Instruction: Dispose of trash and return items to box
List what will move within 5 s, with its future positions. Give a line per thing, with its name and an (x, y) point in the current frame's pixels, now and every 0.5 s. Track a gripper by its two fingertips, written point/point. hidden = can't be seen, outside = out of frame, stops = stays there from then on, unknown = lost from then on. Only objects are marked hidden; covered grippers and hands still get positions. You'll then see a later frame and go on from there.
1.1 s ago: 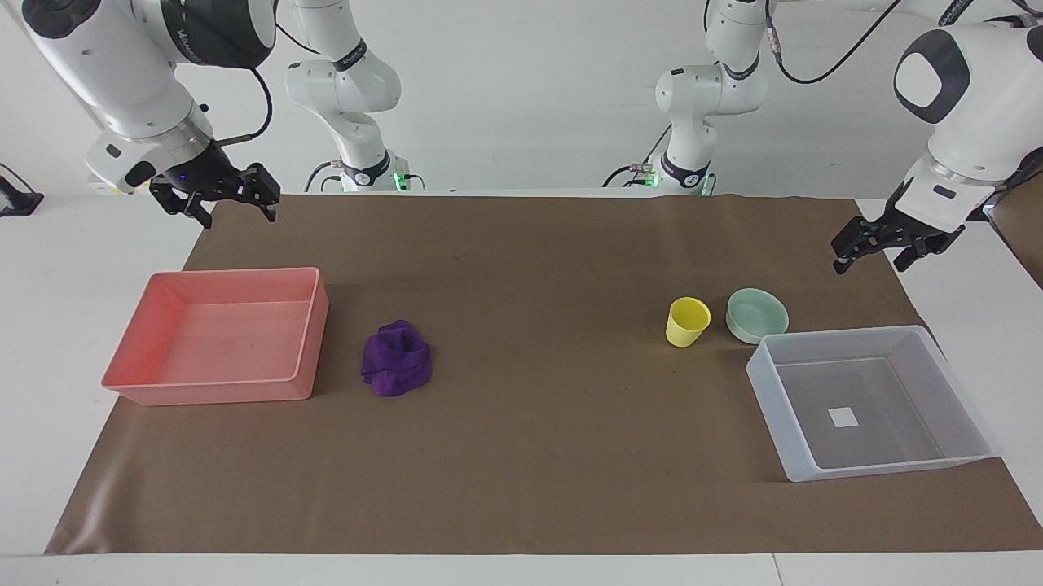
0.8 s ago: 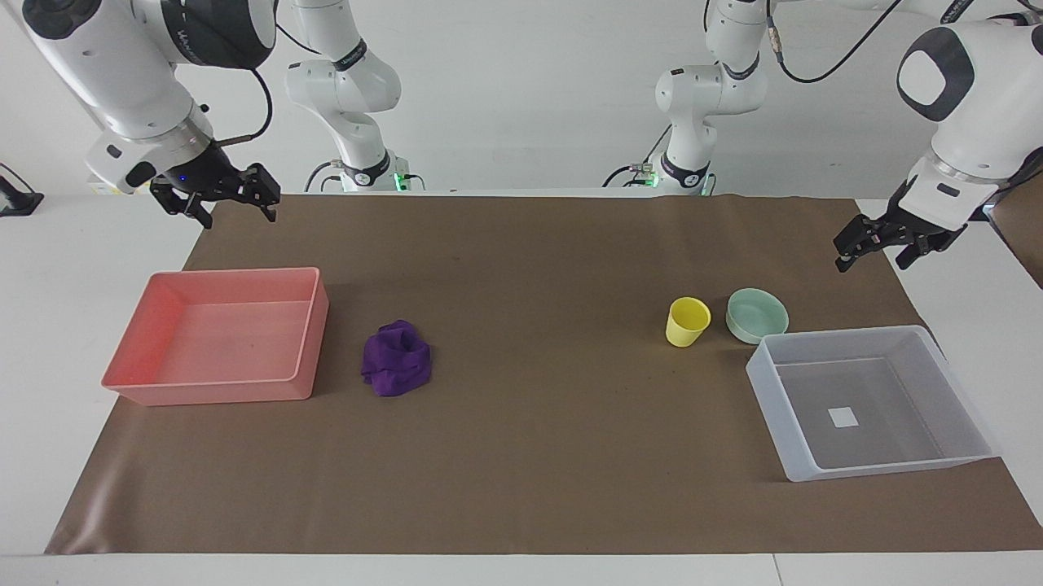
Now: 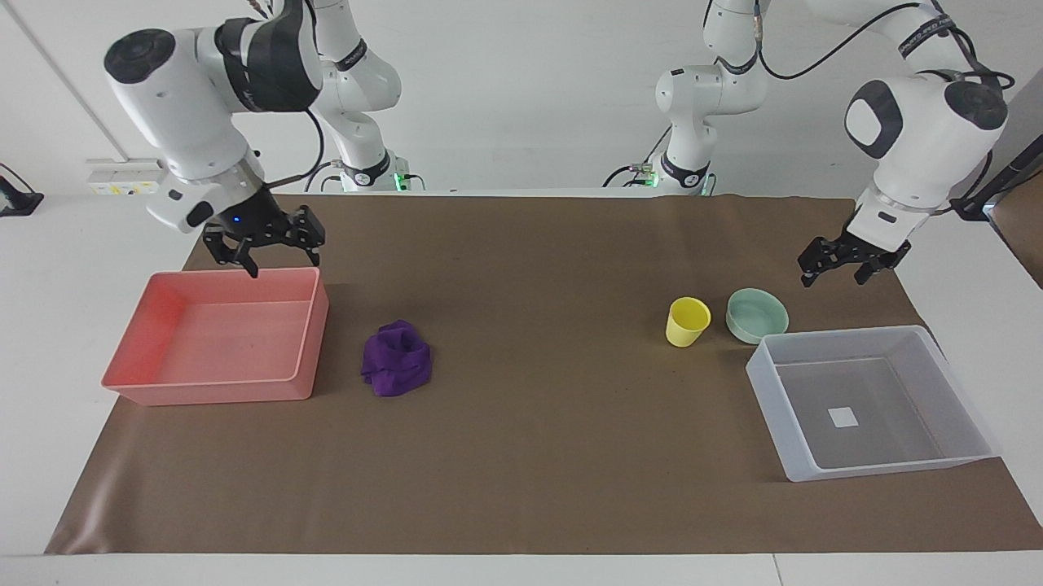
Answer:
crumpled purple cloth: (396, 358) (396, 358) (396, 358) (395, 358) (389, 352) (350, 330) (274, 304) (249, 316) (257, 327) (262, 333) (262, 334)
pale green bowl: (756, 314) (756, 314) (756, 314) (756, 313) (776, 306) (819, 330) (842, 403) (831, 410) stops
robot's left gripper: (808, 284)/(858, 281) (771, 305)/(814, 302) (765, 325)/(804, 320) (774, 331)/(782, 329) (795, 288)/(797, 287) (859, 324)/(861, 324) (863, 398)/(864, 397) (852, 406)/(864, 401) (839, 334)/(878, 323) (712, 310)/(751, 300) (697, 319)/(728, 310)
robot's right gripper: (262, 277)/(318, 266) (343, 357)/(393, 343) (359, 373)/(402, 360) (376, 368)/(395, 363) (381, 363)/(387, 361) (340, 327)/(347, 325) (243, 297)/(249, 296) (233, 317)/(239, 317) (240, 322)/(248, 322) (231, 313)/(276, 309) (279, 295)/(331, 290)

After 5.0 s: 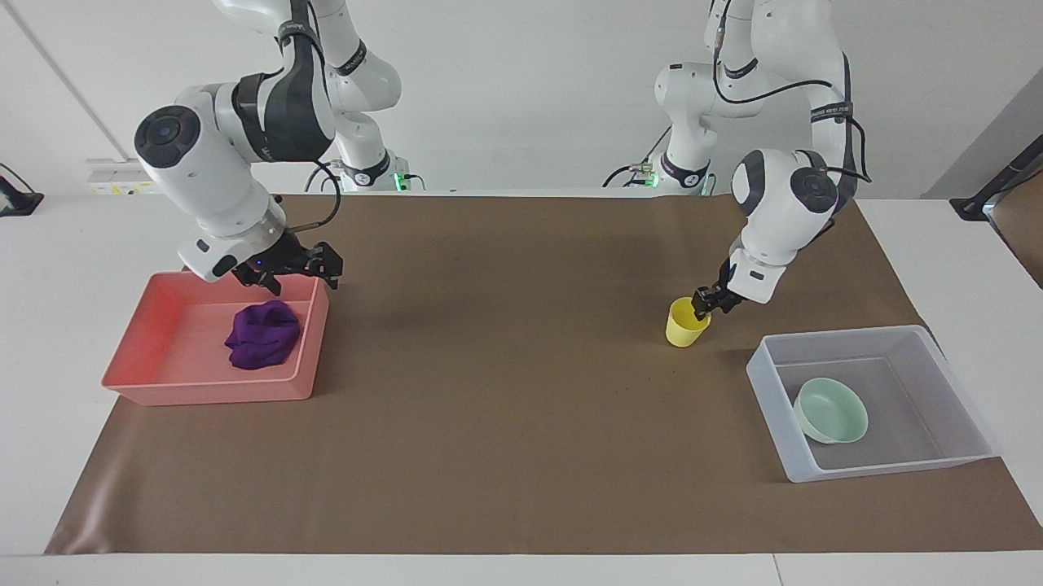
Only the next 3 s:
yellow cup: (688, 321) (694, 322) (781, 331) (850, 380) (842, 396) stops
robot's left gripper: (697, 319)/(726, 311) (706, 318)/(707, 318) (828, 315)/(829, 314) (863, 371)/(864, 370) (853, 384)/(859, 380) (829, 337)/(865, 321) (792, 254)/(841, 249)
robot's right gripper: (279, 292)/(332, 287) (246, 235)/(304, 231) (235, 195)/(293, 190) stops

